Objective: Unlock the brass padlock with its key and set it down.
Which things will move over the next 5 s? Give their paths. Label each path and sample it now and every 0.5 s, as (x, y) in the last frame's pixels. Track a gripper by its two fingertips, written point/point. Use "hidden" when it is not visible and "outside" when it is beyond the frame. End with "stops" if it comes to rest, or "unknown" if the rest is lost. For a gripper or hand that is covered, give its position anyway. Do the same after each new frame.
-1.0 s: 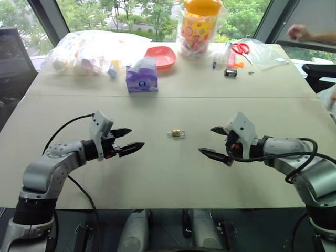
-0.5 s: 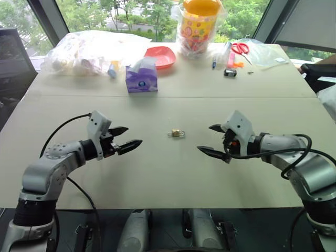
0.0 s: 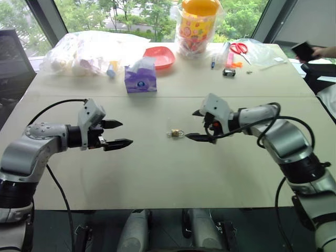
brass padlock: (177, 133) (175, 133) (174, 127) (175, 112) (177, 107) (176, 106) (177, 107) (177, 109) (176, 111) (177, 110) (167, 113)
small silver key: (169, 134) (167, 133) (166, 127) (167, 112) (168, 107) (168, 106) (169, 107) (168, 109) (168, 110) hidden hidden
left gripper: (123, 124)/(133, 141) (135, 130)/(145, 148) (138, 123)/(148, 138) (149, 110)/(157, 120) (161, 103)/(166, 109) (167, 103)/(170, 107) (170, 105)/(172, 107) (170, 105)/(173, 110) (171, 106)/(174, 112) (176, 108)/(177, 111) (166, 110)/(169, 113)
right gripper: (192, 114)/(185, 135) (175, 122)/(172, 141) (172, 123)/(171, 130) (174, 108)/(173, 116) (175, 103)/(174, 112) (175, 102)/(174, 110) (176, 103)/(175, 111) (175, 105)/(174, 113) (175, 107)/(174, 115) (174, 106)/(173, 114) (185, 96)/(179, 109)

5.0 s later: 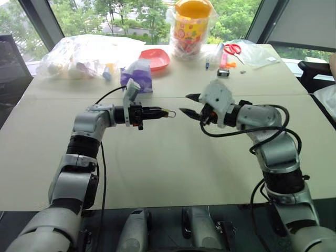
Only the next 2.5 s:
brass padlock: (167, 113) (169, 113) (170, 113) (170, 112) (174, 112) (177, 111)
left gripper: (166, 110)/(169, 113) (168, 110)/(170, 114) (169, 110)/(171, 114) (170, 109)/(172, 113) (174, 109)/(176, 113) (177, 108)/(178, 112)
right gripper: (185, 96)/(179, 109) (178, 107)/(176, 111) (178, 114)/(176, 117) (178, 120)/(176, 122) (189, 121)/(187, 123) (197, 122)/(196, 124)

